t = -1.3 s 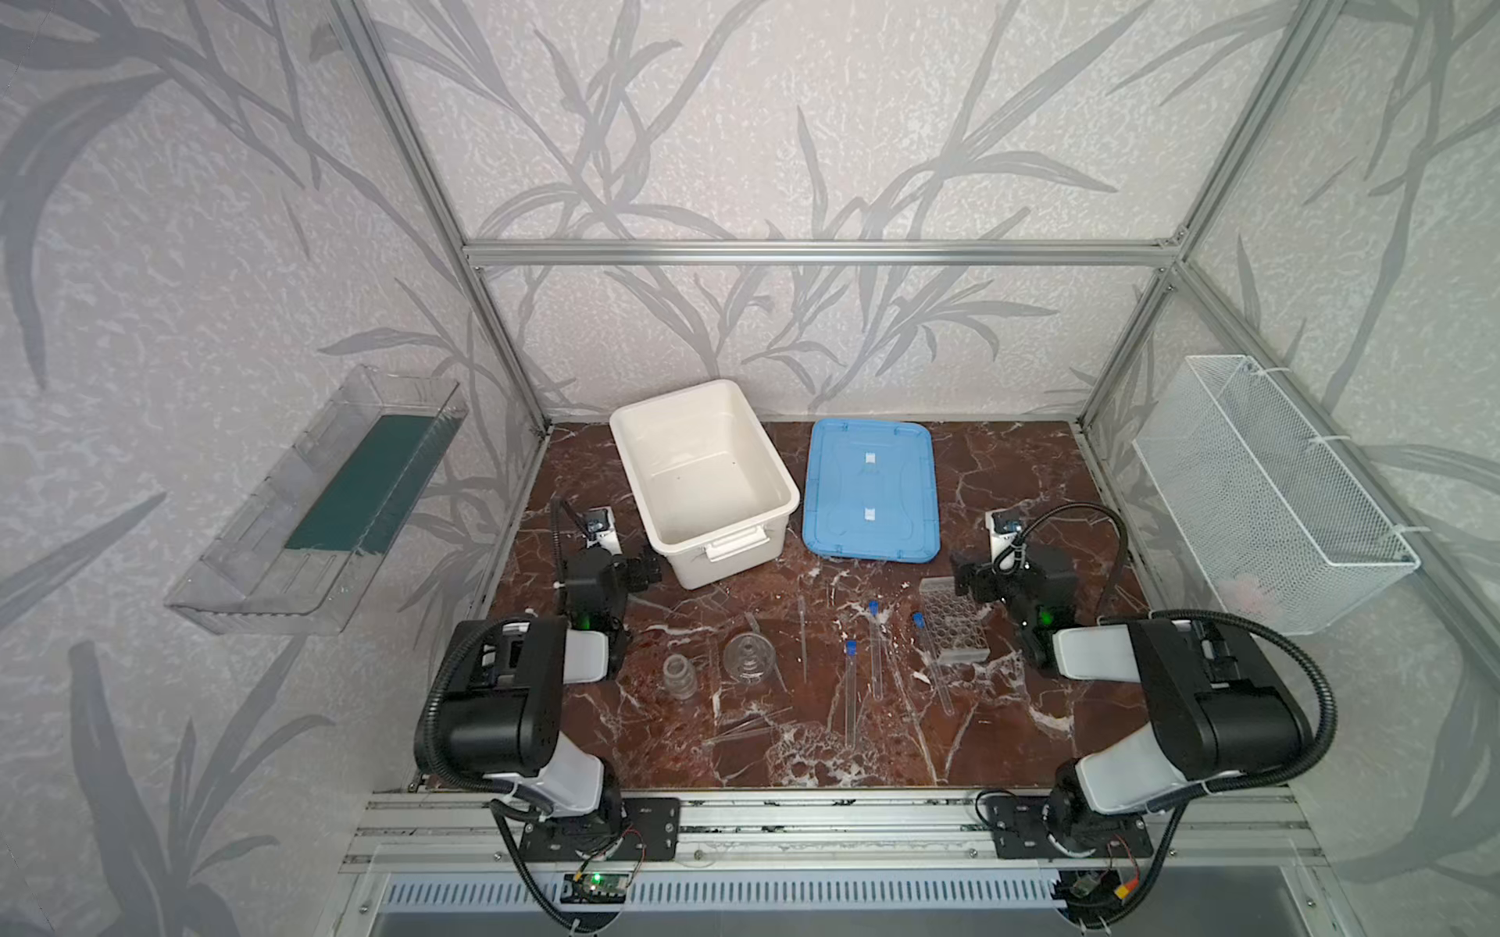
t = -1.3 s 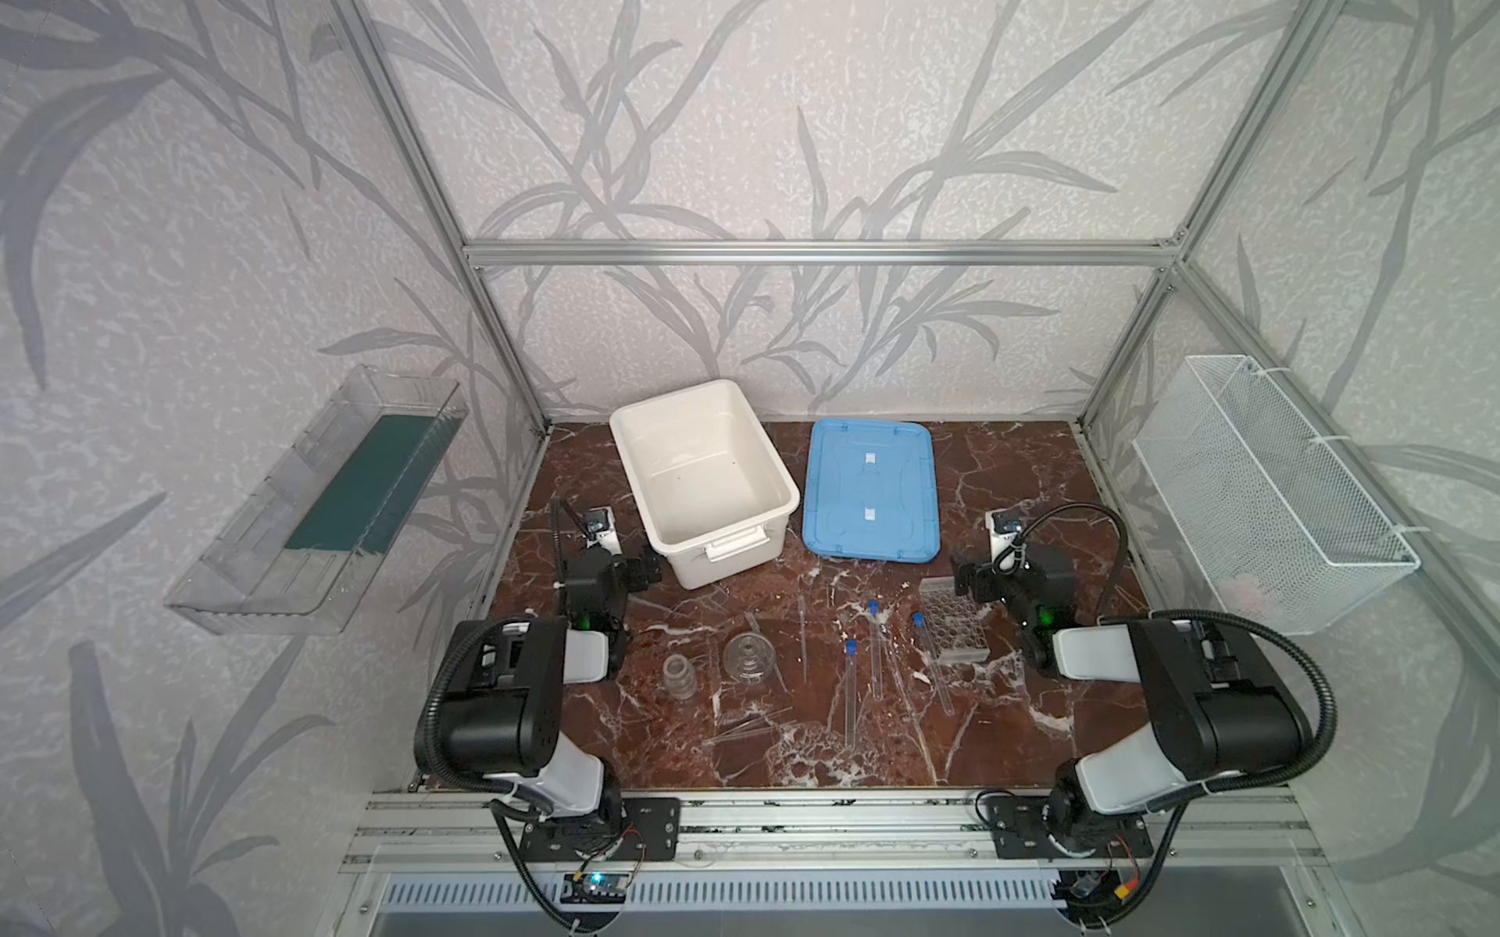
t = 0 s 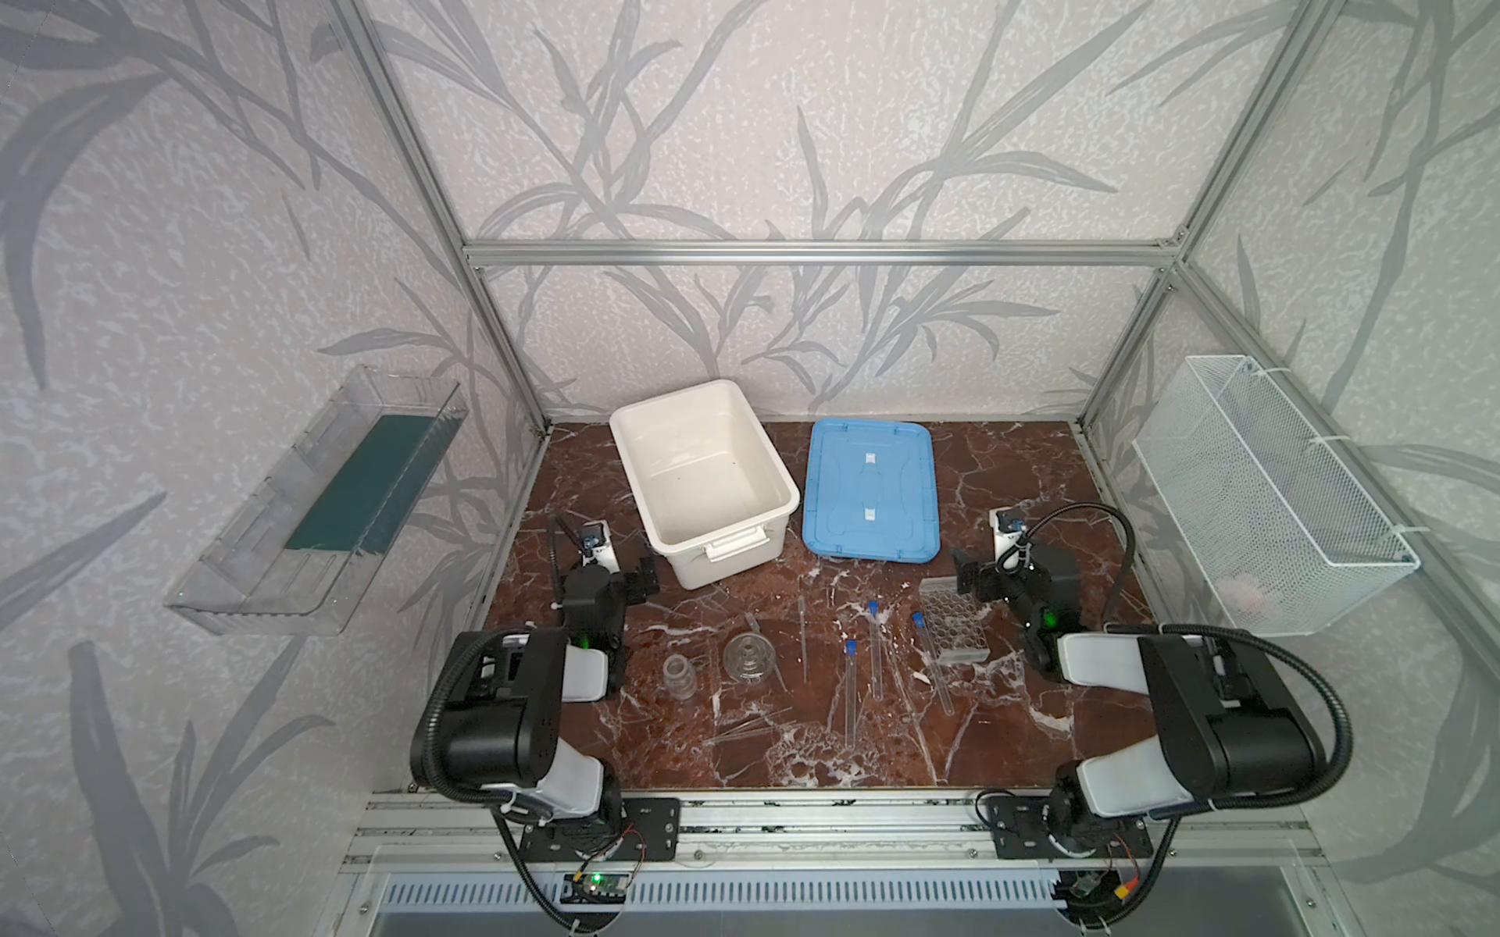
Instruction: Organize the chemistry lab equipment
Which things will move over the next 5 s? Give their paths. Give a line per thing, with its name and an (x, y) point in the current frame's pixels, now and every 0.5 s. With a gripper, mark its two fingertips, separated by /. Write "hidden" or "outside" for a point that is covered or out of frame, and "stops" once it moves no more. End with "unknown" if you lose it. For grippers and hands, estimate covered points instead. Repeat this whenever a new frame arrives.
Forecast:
blue-capped test tube: (851, 693) (851, 693) (851, 693) (851, 693) (851, 693) (851, 693) (851, 693) (851, 693) hidden (858, 645) (859, 646)
robot's left gripper: (586, 557)/(644, 549) (555, 548)/(615, 525) (658, 504)/(718, 494) (793, 601)/(852, 616) (837, 673)/(874, 687) (839, 700)/(865, 709) (844, 716)/(861, 721) (841, 713)/(851, 716) (841, 690)/(848, 693) (860, 675)/(867, 678) (862, 673)/(868, 676)
robot's right gripper: (955, 549)/(1009, 538) (968, 525)/(1022, 527) (943, 543)/(984, 548) (933, 590)/(978, 595) (927, 610)/(973, 612) (928, 620)/(975, 622) (933, 617)/(980, 619) (934, 616)/(982, 618) (924, 612)/(966, 614) (869, 628)/(899, 625) (864, 609)/(879, 608)

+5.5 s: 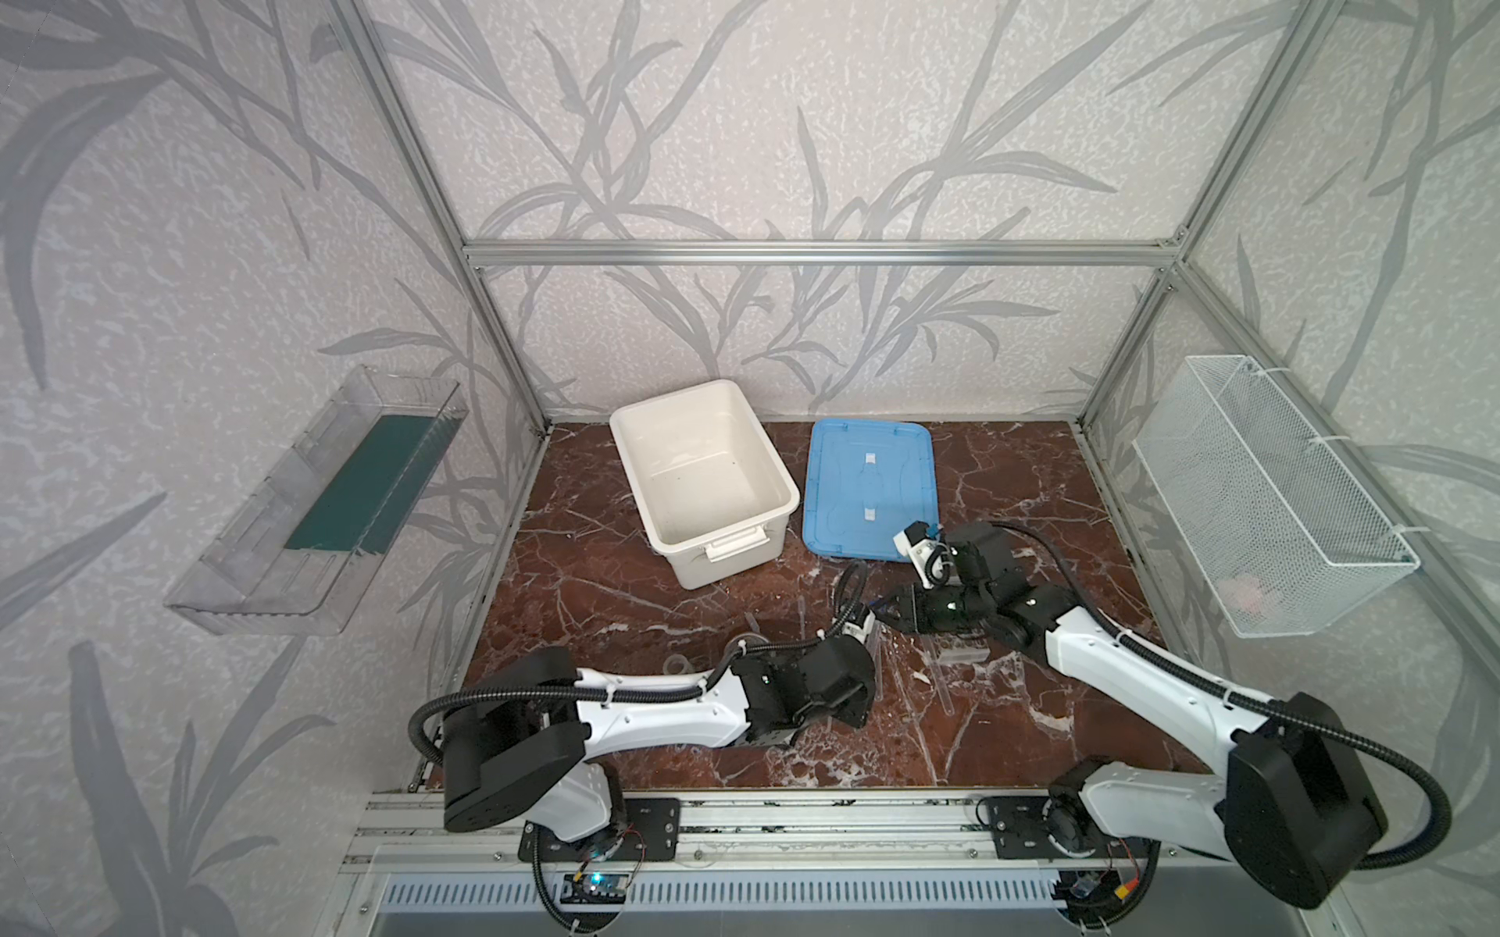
blue-capped test tube: (860, 647) (924, 602) (971, 568) stops
robot's left gripper: (861, 674)/(874, 680) (857, 641)/(914, 655) (892, 610)/(950, 614) (900, 599)/(956, 602) (902, 605)/(958, 607) (900, 609)/(956, 611) (875, 618)/(921, 622) (855, 665)/(891, 672) (862, 680)/(883, 687) (861, 674)/(874, 680) (846, 677)/(853, 680)
robot's right gripper: (871, 611)/(878, 611) (916, 570)/(924, 569) (971, 529)/(982, 528) (975, 528)/(986, 527) (979, 531)/(990, 531) (974, 539)/(986, 539) (961, 540)/(1023, 542) (964, 578)/(1022, 582) (954, 617)/(1007, 621) stops

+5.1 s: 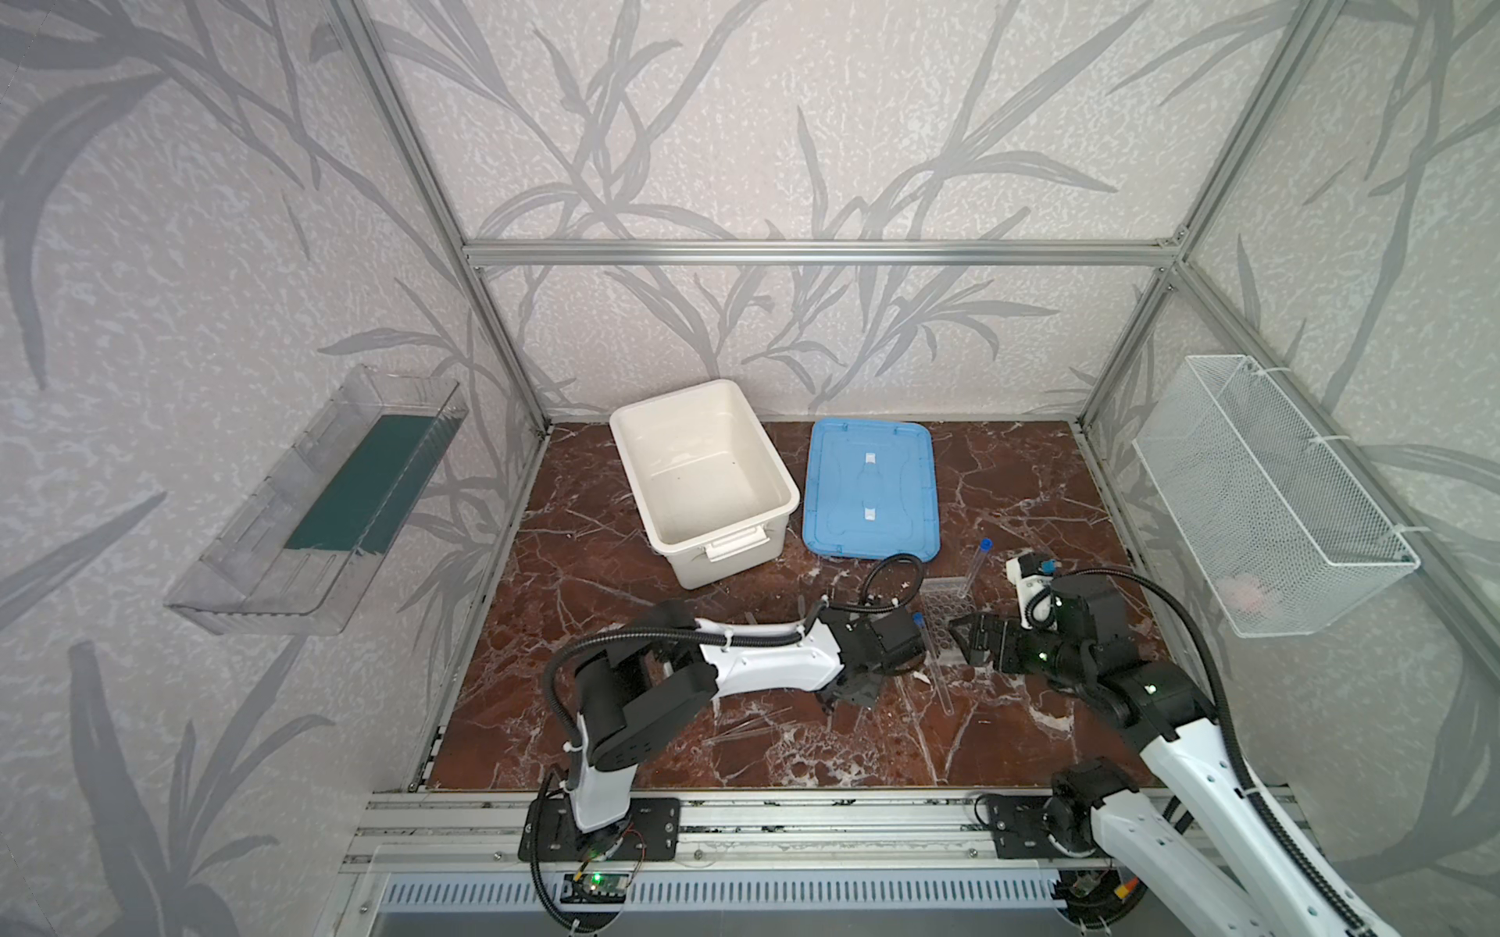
blue-capped test tube: hidden (867, 635) (874, 632) (877, 635) (878, 635) (908, 624) (956, 606) (984, 594) stops
robot's left gripper: (843, 677)/(850, 680) (851, 675)/(858, 679) (860, 669)/(868, 673) (863, 670)/(870, 674) (863, 671)/(870, 676) (847, 657)/(899, 690) (872, 620)/(927, 634) (896, 633)/(956, 640) (914, 643)/(973, 648) stops
robot's right gripper: (950, 627)/(1002, 631) (913, 622)/(952, 627) (874, 610)/(909, 615) (877, 600)/(895, 602) (882, 599)/(891, 600) (891, 601)/(899, 601) (953, 577)/(963, 576) (993, 556)/(1006, 555) (994, 548)/(1006, 547) (991, 559)/(1003, 559) (983, 565)/(996, 565)

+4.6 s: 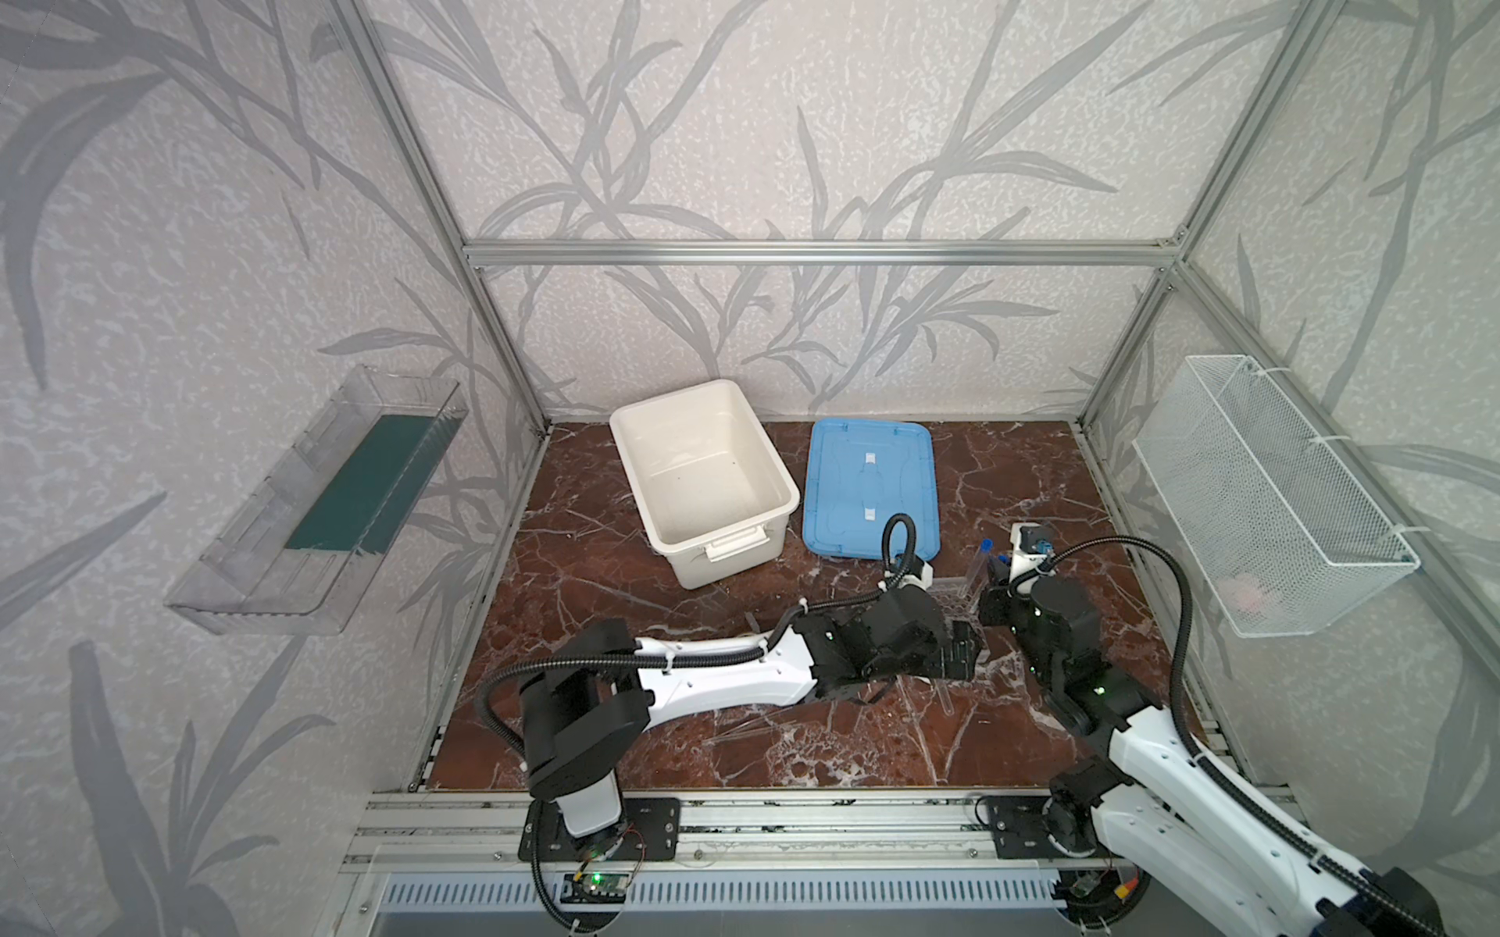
robot's left gripper: (919, 638)/(980, 644) (918, 638)/(979, 643) (902, 641)/(965, 648) (903, 653)/(962, 673) (901, 674)/(956, 700) (908, 673)/(955, 696) (891, 672)/(914, 682) (861, 668)/(871, 671) (849, 665)/(857, 667) (862, 655)/(869, 658) (874, 648)/(880, 651)
robot's right gripper: (990, 559)/(1002, 559) (982, 565)/(997, 565) (978, 560)/(1029, 563) (1017, 557)/(1081, 575) (1015, 573)/(1072, 594) (1019, 579)/(1079, 598) (1020, 579)/(1081, 598) (1019, 580)/(1080, 598) (998, 583)/(1052, 595) (964, 590)/(1004, 595) (885, 615)/(918, 611)

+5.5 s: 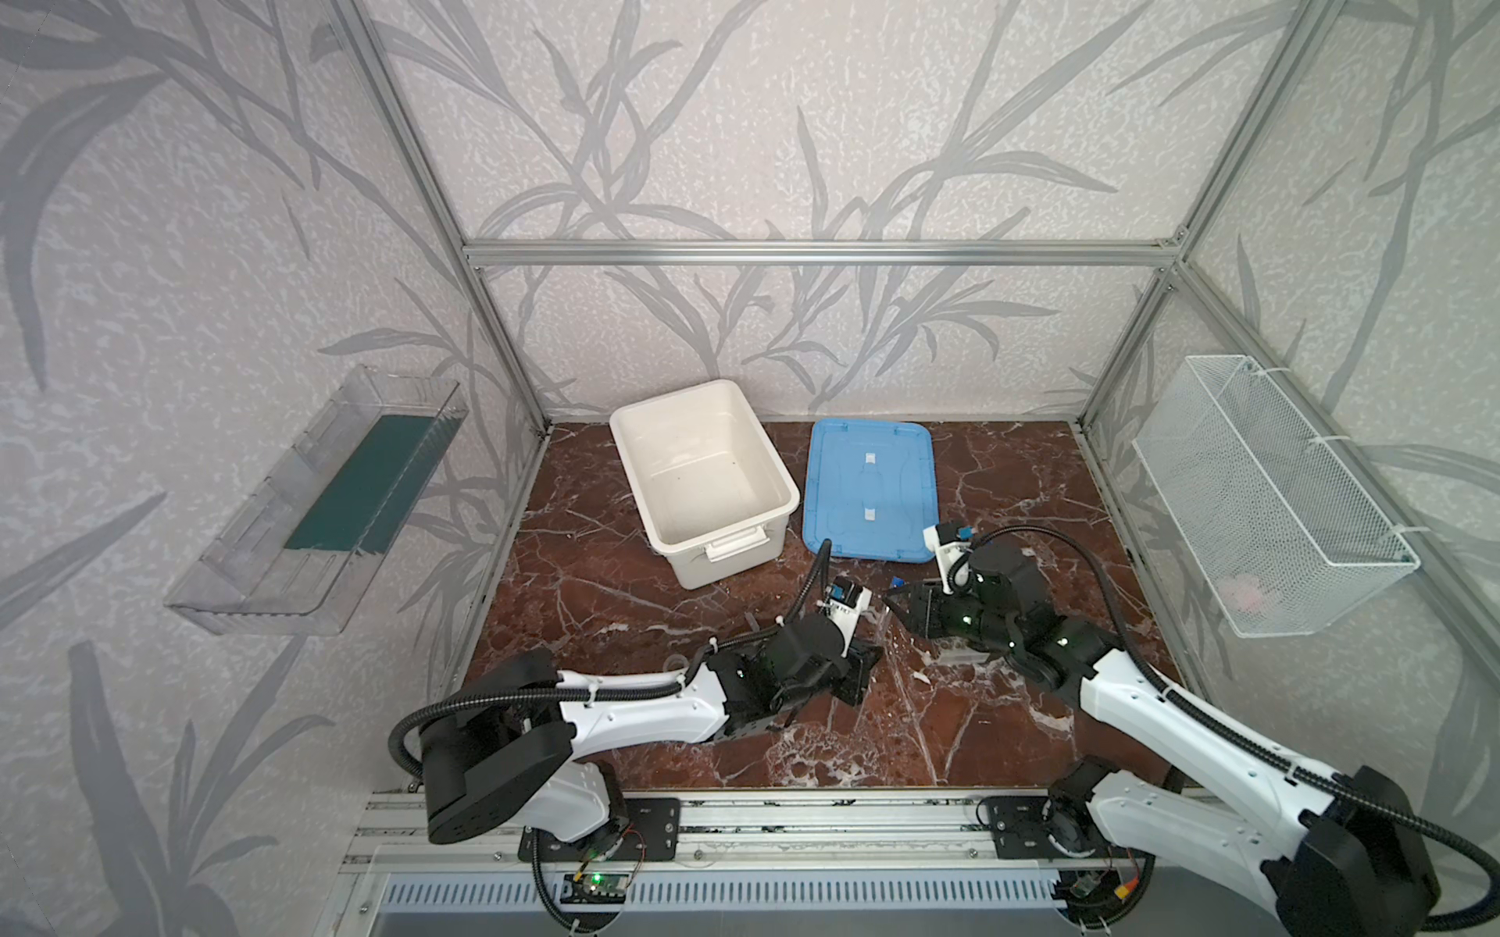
blue-capped test tube: (879, 621) (880, 620) (881, 619) (890, 617) (936, 610) (998, 604) stops
robot's left gripper: (875, 649)/(881, 652) (875, 650)/(881, 653) (875, 649)/(881, 653) (863, 639)/(901, 660) (862, 613)/(916, 630) (864, 617)/(922, 619) (879, 629)/(938, 630) (885, 636)/(945, 637) stops
robot's right gripper: (883, 596)/(901, 595) (881, 593)/(896, 593) (883, 591)/(892, 591) (884, 590)/(892, 590) (935, 578)/(945, 577) (996, 573)/(1009, 572) (1002, 568)/(1015, 568) (1009, 568)/(1021, 569) (1005, 571)/(1016, 572) stops

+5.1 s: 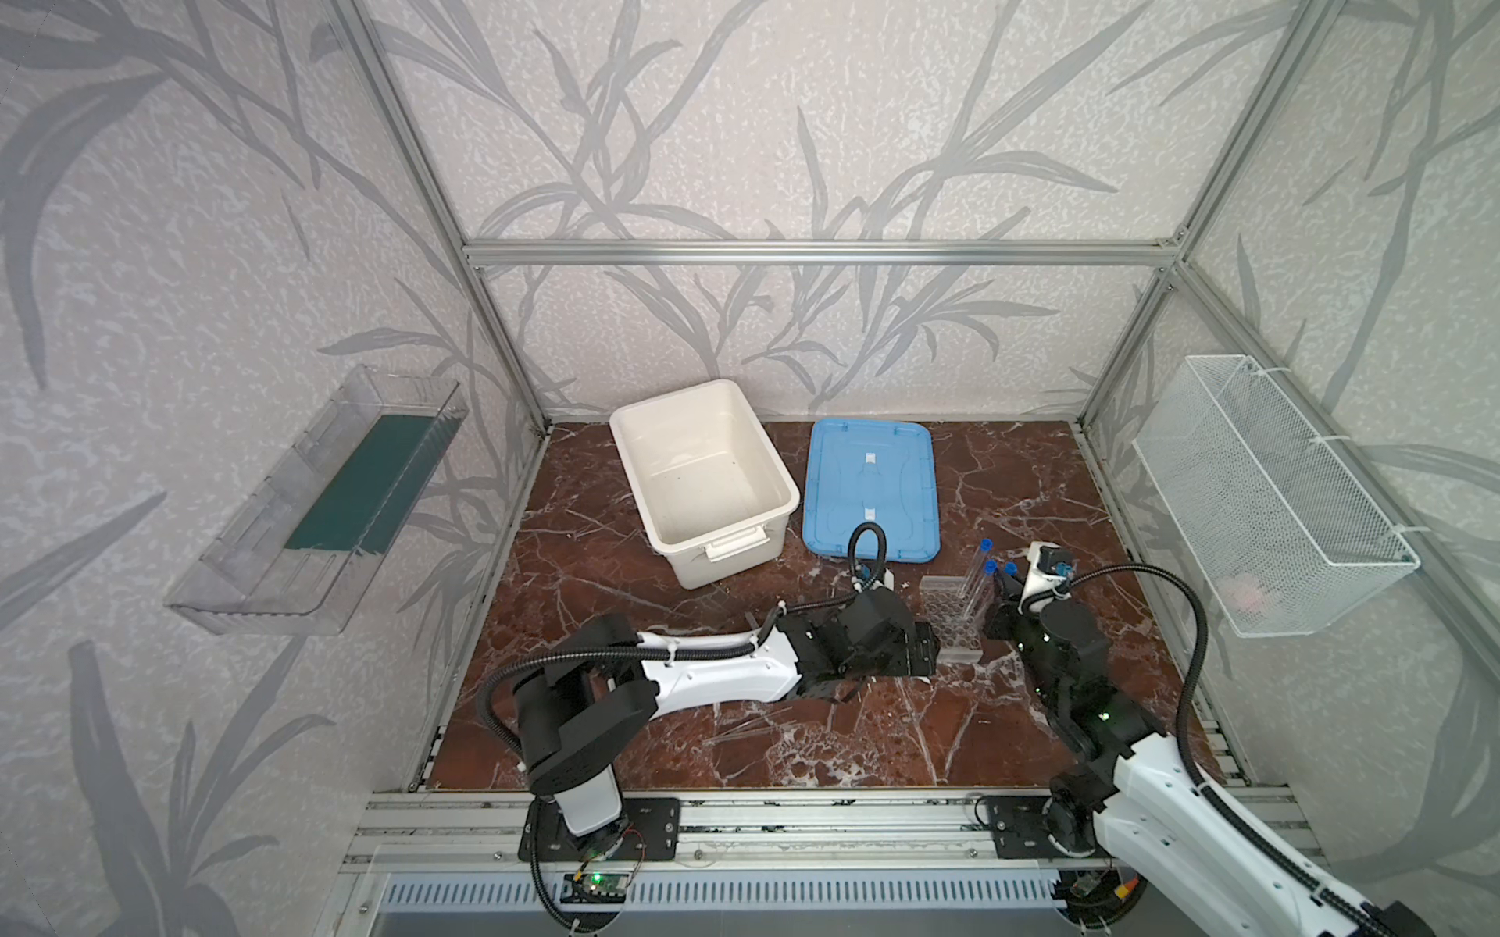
robot's left gripper: (880, 645)/(938, 645) (893, 638)/(947, 639) (905, 634)/(954, 633) (911, 634)/(957, 631) (918, 640)/(961, 635) (921, 644)/(962, 636) (926, 649)/(967, 641) (939, 657)/(980, 650) (913, 645)/(969, 643) (811, 559)/(870, 559) (635, 481)/(699, 461)
robot's right gripper: (996, 572)/(1008, 574) (995, 578)/(1006, 579) (977, 585)/(988, 585) (973, 583)/(984, 584) (978, 590)/(990, 591) (971, 587)/(983, 587) (969, 604)/(1012, 607) (995, 571)/(1062, 586) (975, 543)/(1045, 543) (935, 537)/(998, 520) (878, 525)/(933, 501)

